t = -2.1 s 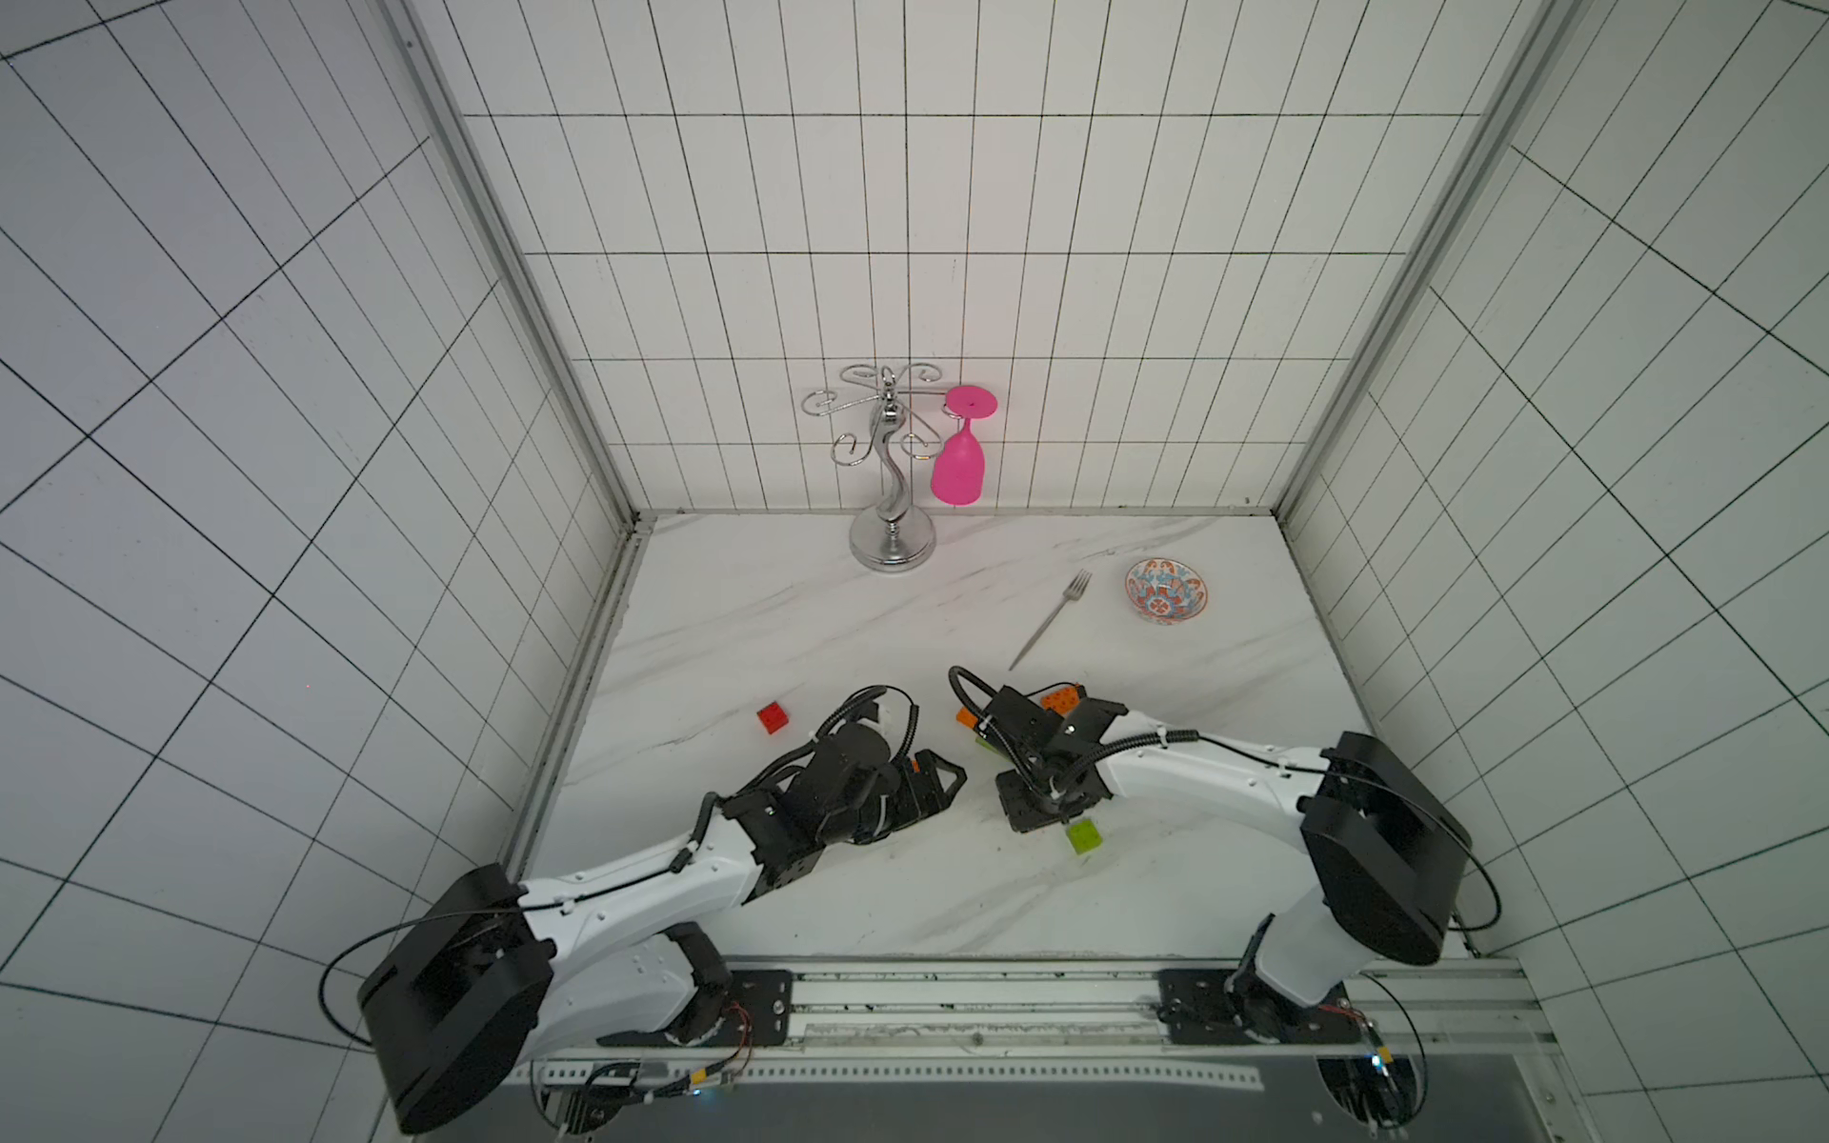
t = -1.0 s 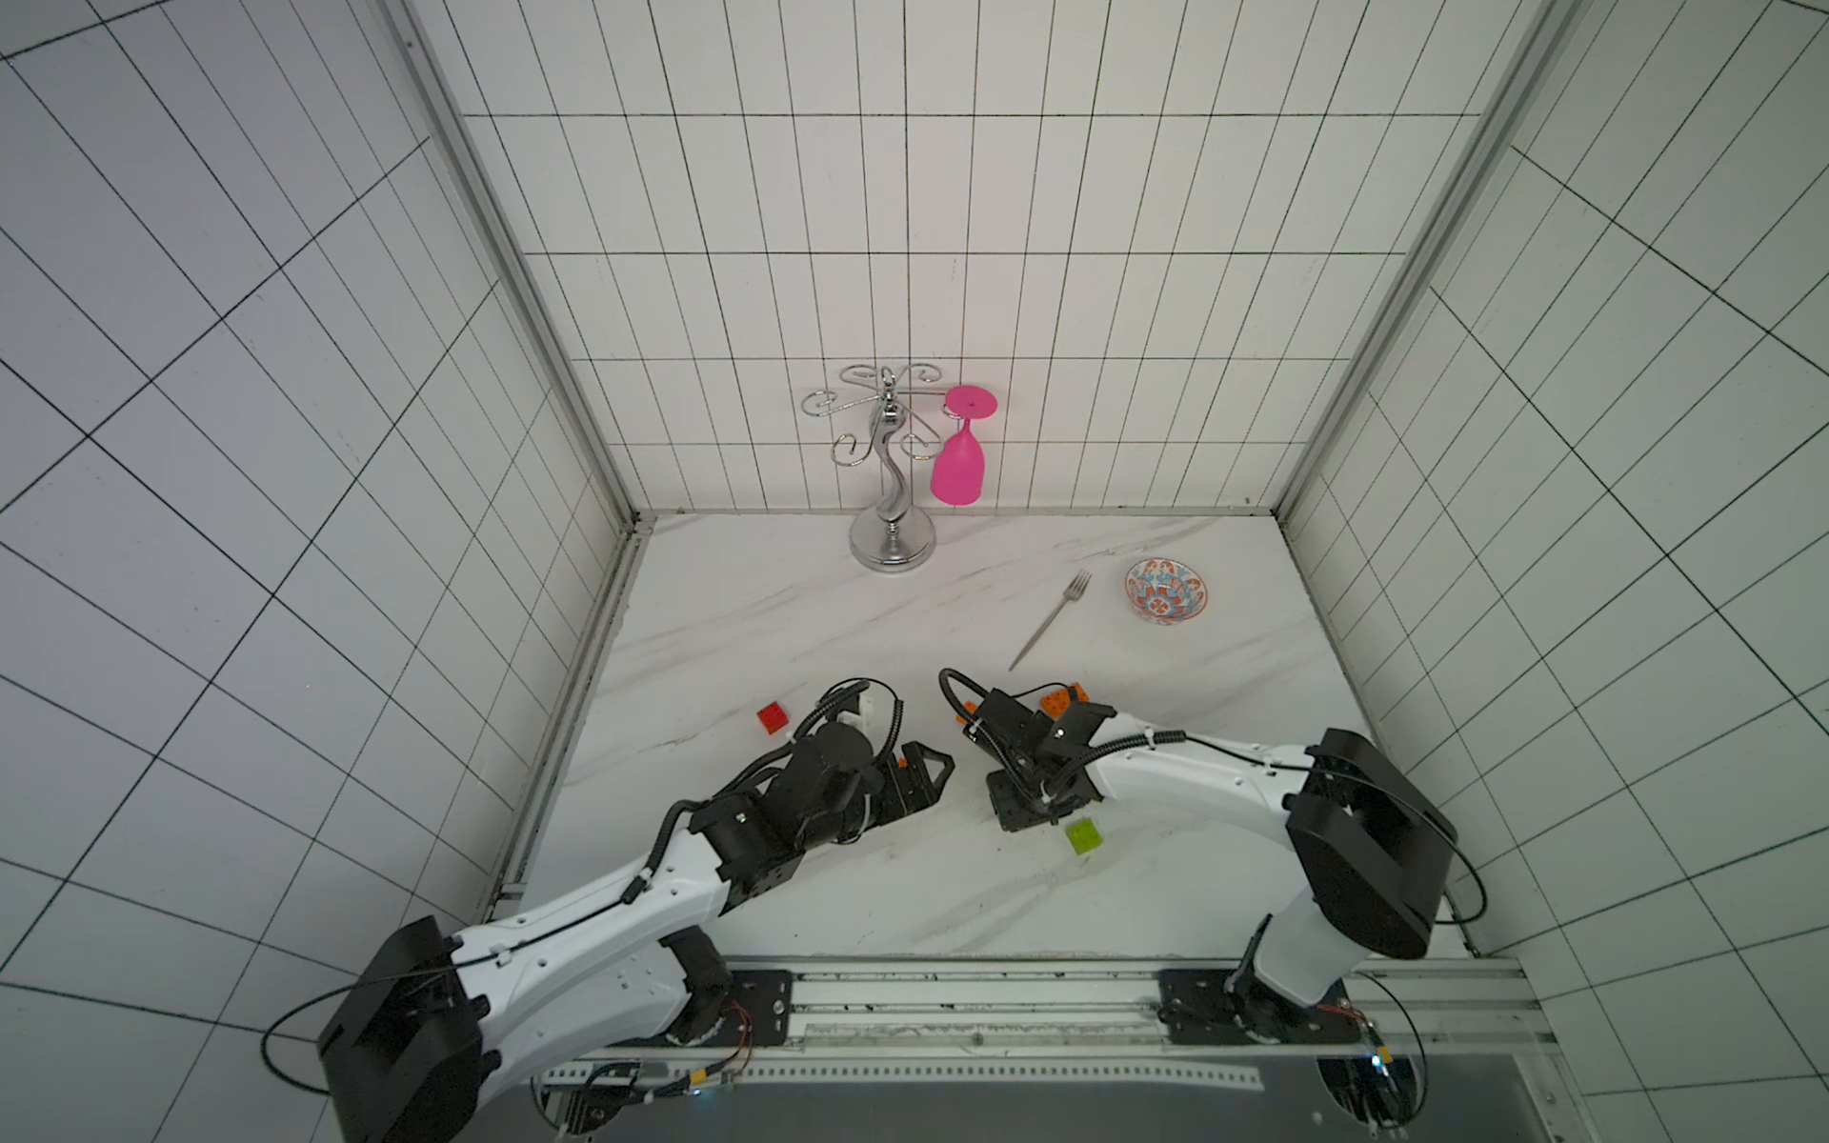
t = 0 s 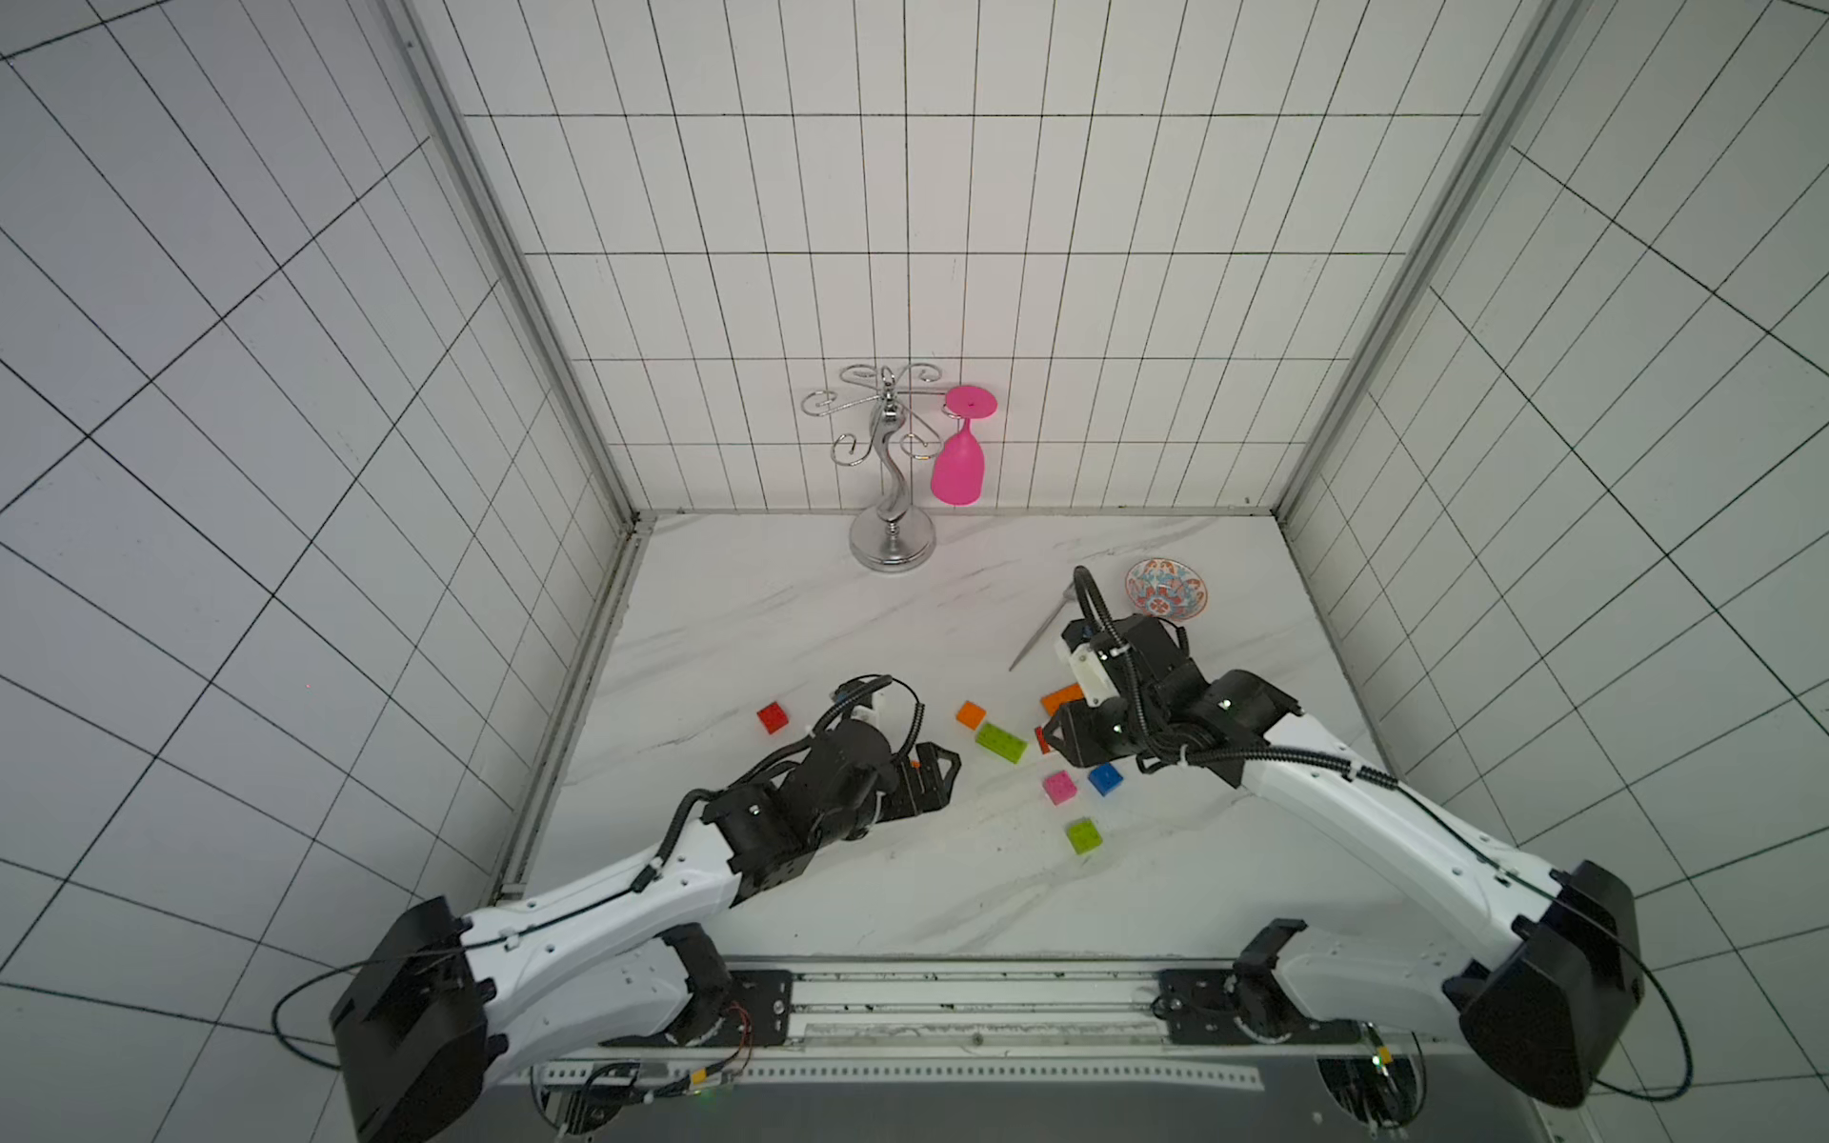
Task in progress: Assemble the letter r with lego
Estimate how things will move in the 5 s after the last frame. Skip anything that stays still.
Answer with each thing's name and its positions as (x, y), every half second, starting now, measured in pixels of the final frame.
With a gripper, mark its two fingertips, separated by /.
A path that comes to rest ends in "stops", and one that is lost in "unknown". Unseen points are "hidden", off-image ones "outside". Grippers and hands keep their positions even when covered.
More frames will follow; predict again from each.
red lego brick: (1049, 737) (1058, 773) stops
left gripper: (960, 760)/(929, 743) (1015, 782)/(983, 760) (1019, 790)/(988, 765) (1017, 792)/(986, 766) (1017, 791)/(986, 766) (1017, 790)/(986, 766) (1017, 789)/(986, 766) (1016, 787)/(983, 763) (1015, 786)/(981, 761) (1009, 786)/(977, 760) (990, 769)/(954, 748)
right gripper: (1057, 752)/(1043, 726) (1067, 785)/(1050, 757) (1064, 792)/(1045, 763) stops

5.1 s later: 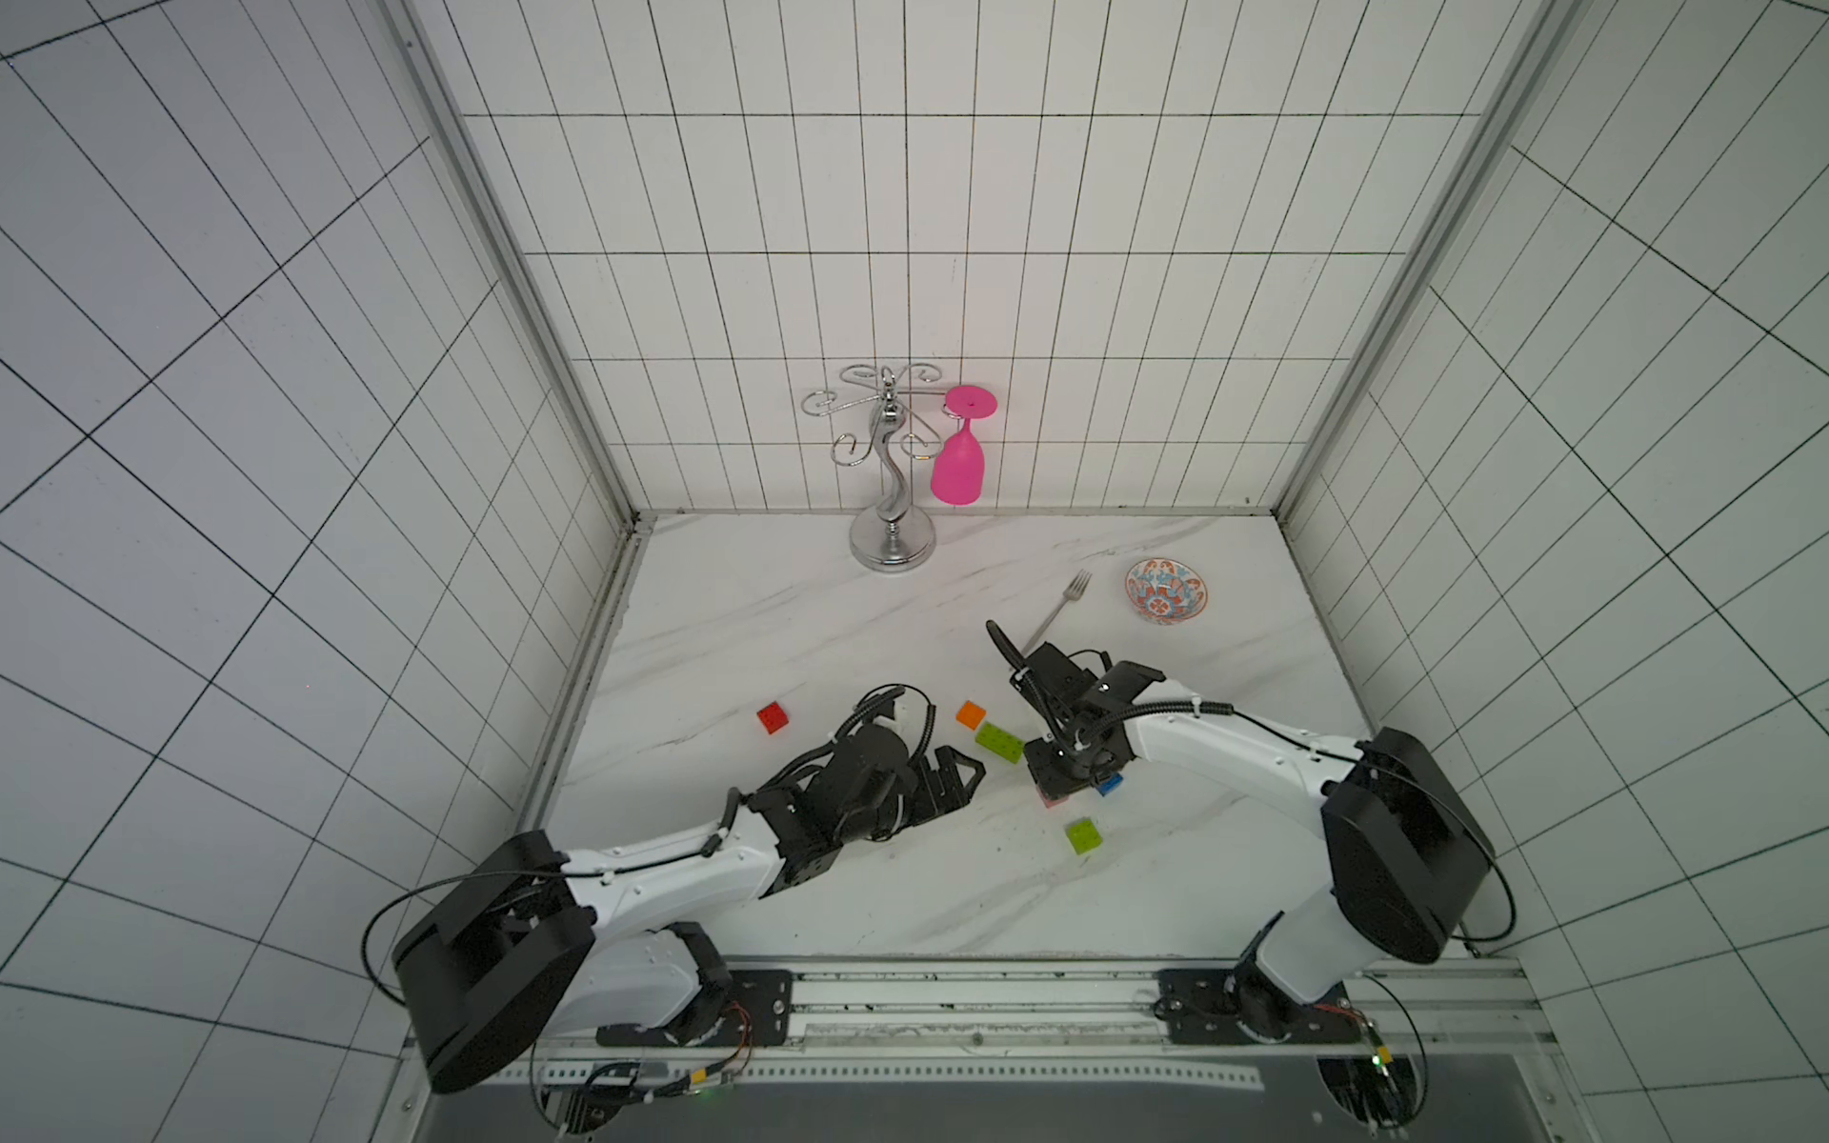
red lego brick: (1052, 783) (1052, 794) (963, 803) (961, 816) stops
pink lego brick: (1052, 792) (1052, 803) (963, 809) (961, 822) stops
left gripper: (986, 766)/(949, 746) (903, 726)/(863, 714) (860, 737)/(829, 717) (863, 741)/(832, 721) (883, 732)/(854, 711) (930, 674)/(905, 645) (945, 622)/(914, 589) (938, 618)/(904, 586) stops
right gripper: (1049, 794)/(1032, 766) (1052, 800)/(1032, 772) (969, 814)/(943, 789) (961, 831)/(935, 805) (973, 815)/(946, 787) (1017, 755)/(987, 726) (1020, 760)/(992, 734) (1018, 759)/(990, 734) (1012, 757)/(986, 732) (1009, 770)/(981, 742) (1011, 773)/(982, 743)

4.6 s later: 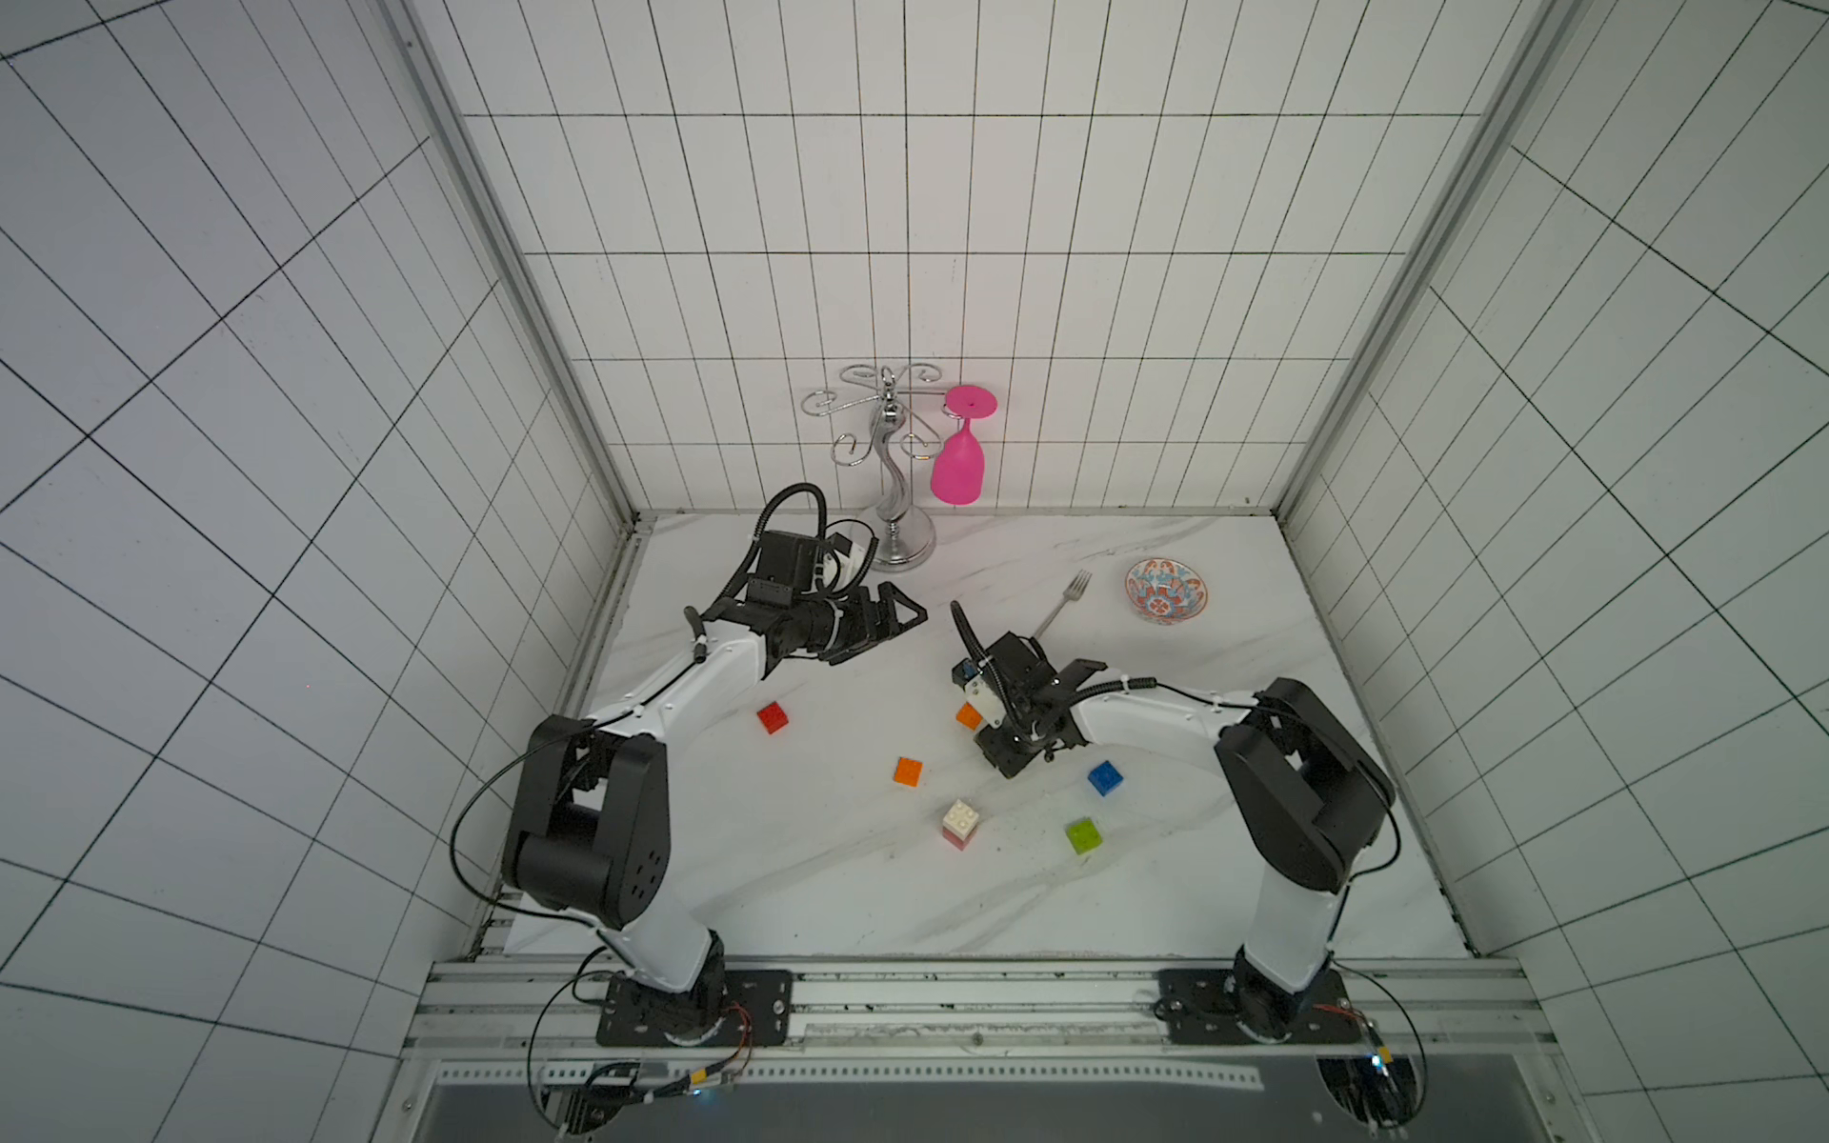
long green lego brick: (1000, 740) (1000, 740) (1007, 712) (1014, 688) (1012, 709) hidden hidden hidden hidden hidden hidden
left gripper: (926, 614)/(892, 583) (926, 614)/(892, 583) (945, 603)/(914, 570) (949, 627)/(944, 590) (910, 701)/(944, 662) (913, 694)/(939, 659) (904, 688)/(930, 654) stops
right gripper: (1009, 772)/(980, 743) (1011, 773)/(982, 743) (1019, 745)/(992, 716) (1029, 716)/(1004, 691) (1023, 732)/(999, 709) (1008, 735)/(980, 709) stops

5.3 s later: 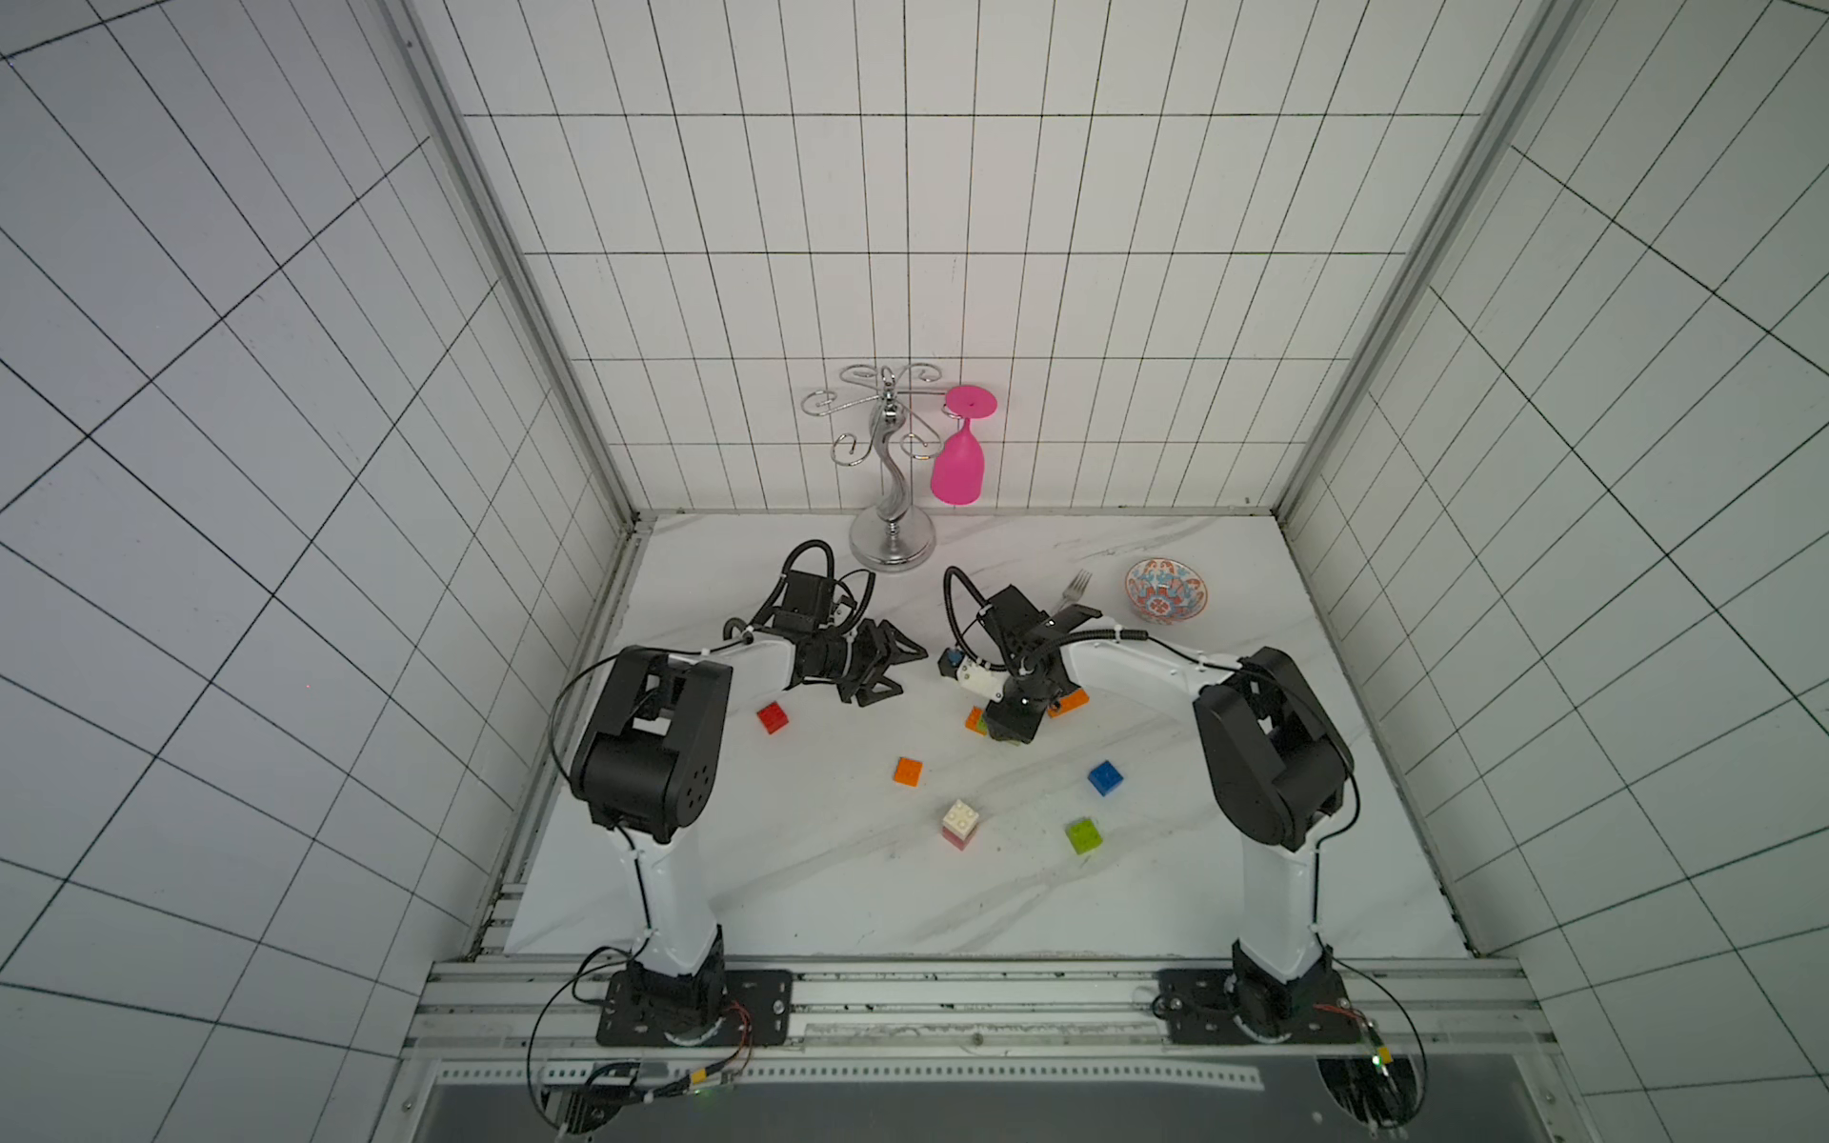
long green lego brick: (1003, 723) (1002, 726) (1001, 720) (990, 723) (954, 776) (952, 794) hidden hidden hidden hidden hidden
small orange lego brick: (977, 720) (979, 722) (977, 711) (966, 704) (933, 762) (927, 782) stops
left gripper: (900, 689)/(926, 654) (899, 689)/(925, 654) (909, 675)/(918, 643) (932, 677)/(894, 651) (908, 793)/(867, 767) (907, 811)/(864, 785) stops
right gripper: (1017, 740)/(989, 720) (1016, 743)/(988, 722) (1014, 740)/(987, 716) (1008, 749)/(977, 721) (973, 805)/(944, 778) (967, 827)/(938, 797) (963, 829)/(931, 798) stops

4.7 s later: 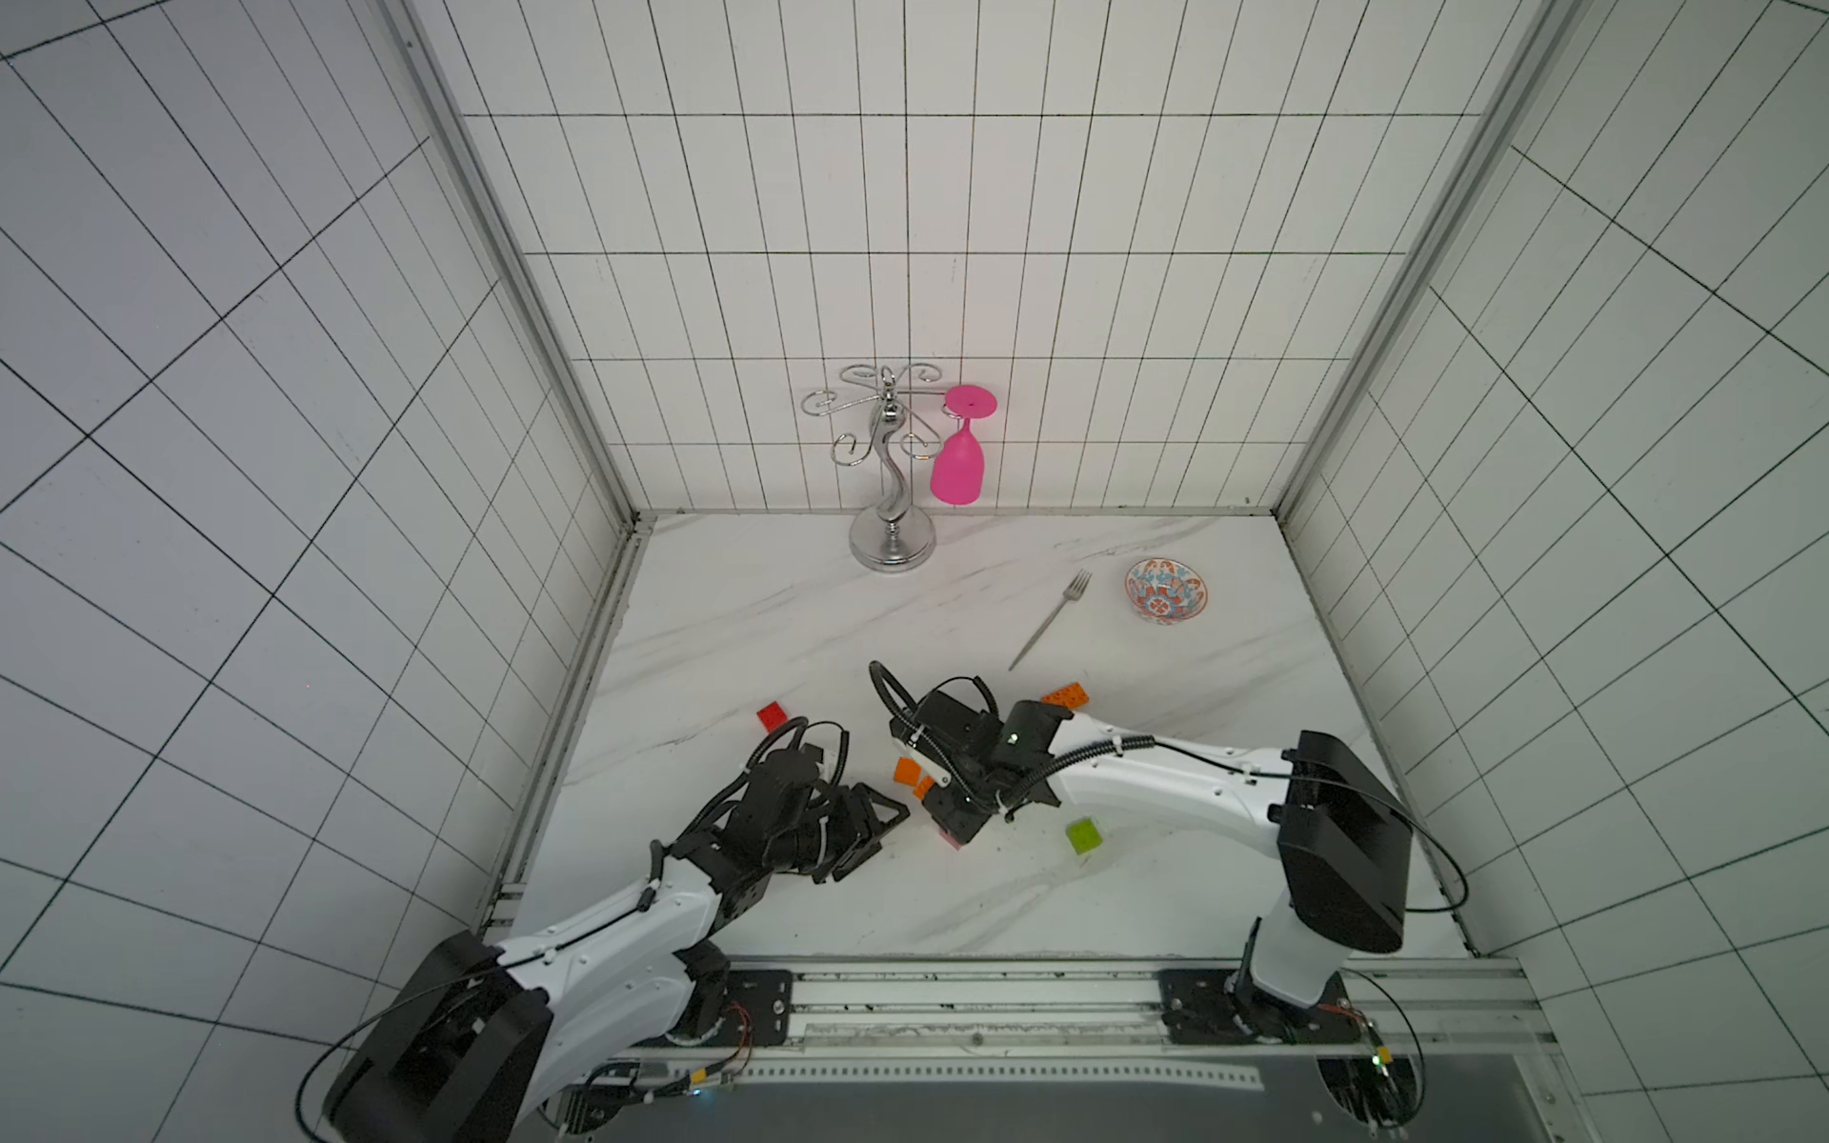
white lego brick: hidden hidden hidden hidden hidden hidden (989, 757) (983, 738) (974, 711) stops
red lego brick: (960, 826) hidden hidden hidden hidden hidden (983, 766) (976, 747) (966, 720) stops
pink lego brick: (960, 832) (960, 832) hidden hidden hidden hidden (977, 774) (969, 755) (957, 728) stops
long green lego brick: hidden hidden (943, 797) hidden (934, 792) (931, 792) (971, 759) (987, 725) (980, 700) stops
small orange lego brick: (923, 786) (921, 786) (920, 784) (914, 781) (912, 778) (908, 777) (950, 737) (969, 702) (966, 680) stops
left gripper: (909, 809)/(866, 783) (909, 809)/(866, 783) (909, 809)/(866, 783) (909, 809)/(866, 783) (909, 809)/(866, 783) (905, 809)/(862, 783) (895, 773)/(856, 753) (906, 751)/(878, 729) (926, 747)/(911, 718) stops
right gripper: (957, 834)/(926, 803) (953, 834)/(922, 803) (954, 840)/(924, 805) (951, 849)/(922, 812) (947, 846)/(918, 807) (940, 839)/(912, 801) (985, 780)/(956, 754) (1004, 731)/(978, 712) (997, 703)/(974, 685) (1003, 696)/(977, 680) (1017, 689)/(992, 674)

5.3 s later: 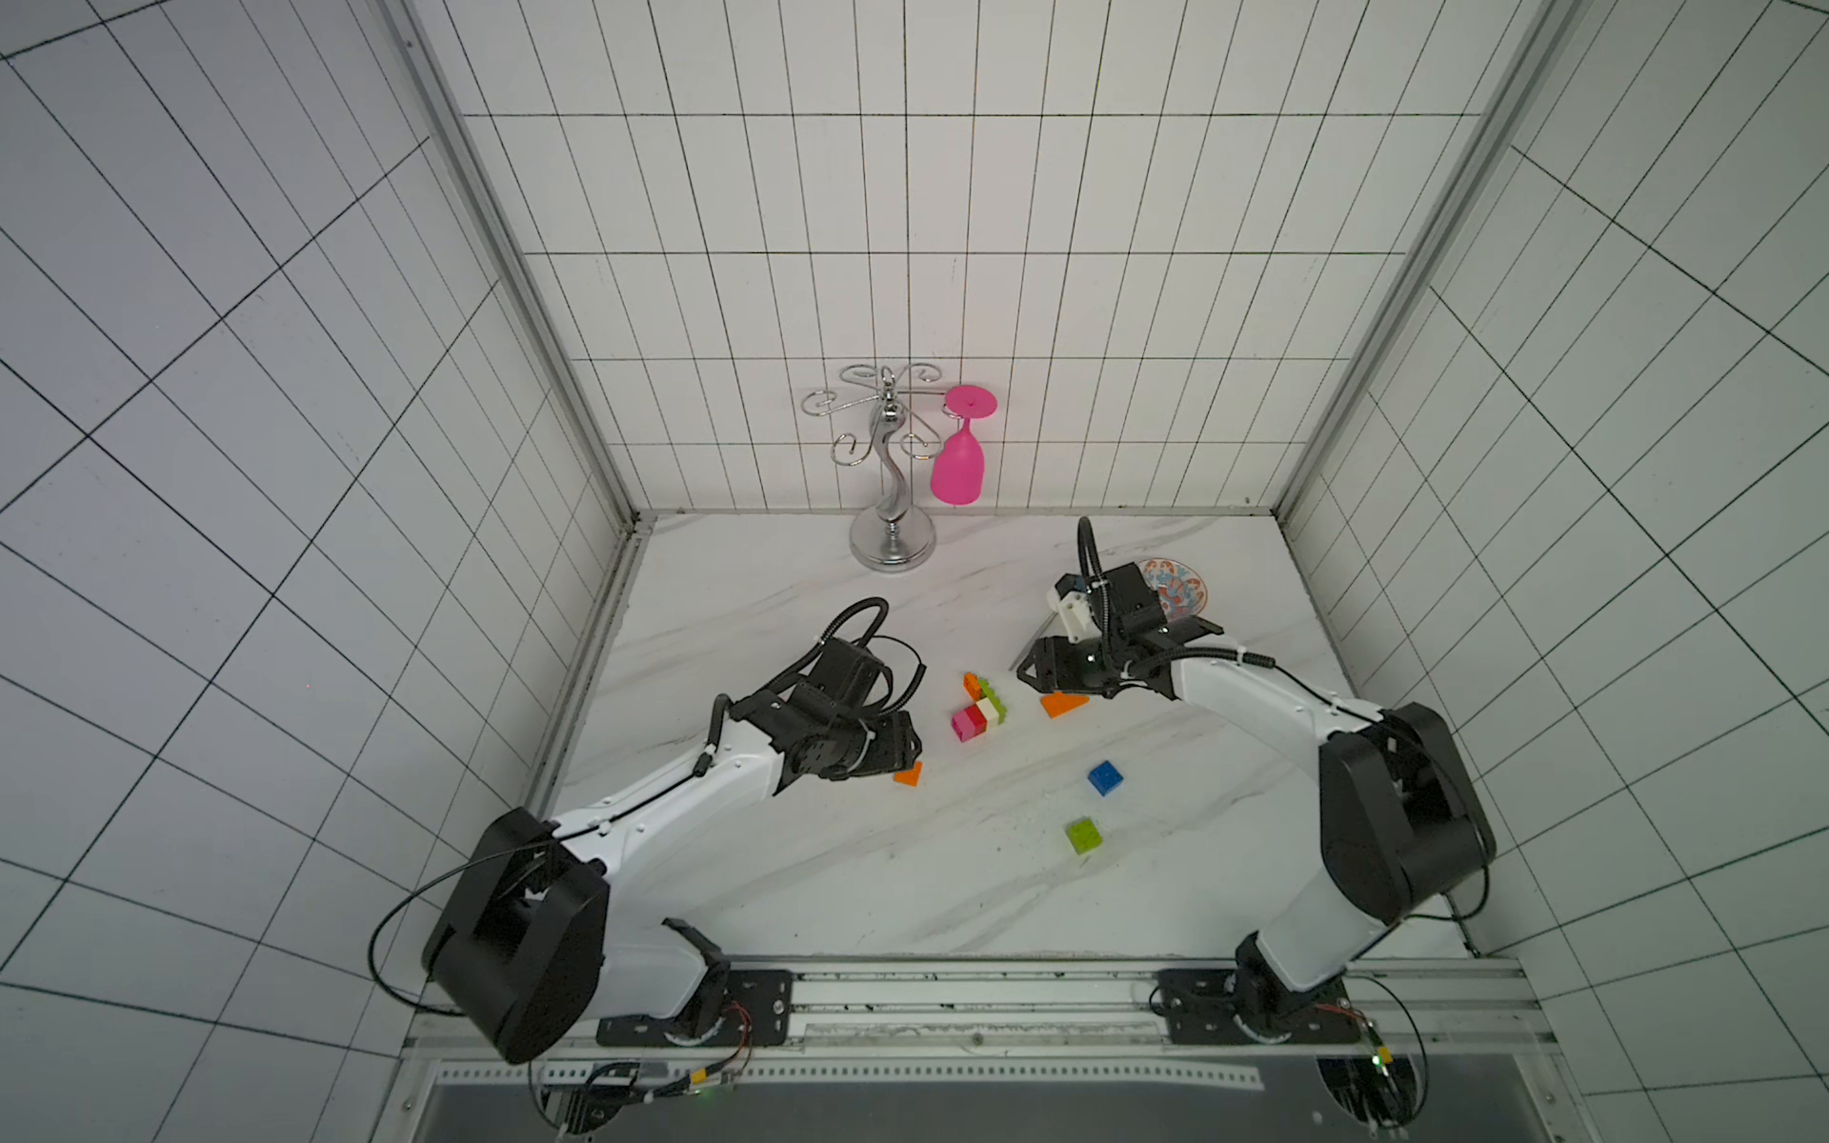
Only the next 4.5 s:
left gripper: (920, 752)/(909, 720) (1009, 823)/(1017, 792) (1026, 834)/(1037, 803) (1026, 834)/(1037, 803) (1026, 834)/(1037, 803) (1017, 846)/(1009, 817) (1034, 863)/(1009, 832) stops
right gripper: (1037, 689)/(1017, 672) (1092, 763)/(1075, 743) (1109, 774)/(1083, 774) (1106, 777)/(1083, 777) (1103, 780)/(1083, 780) (1103, 800)/(1086, 780) (1092, 849)/(1072, 826) stops

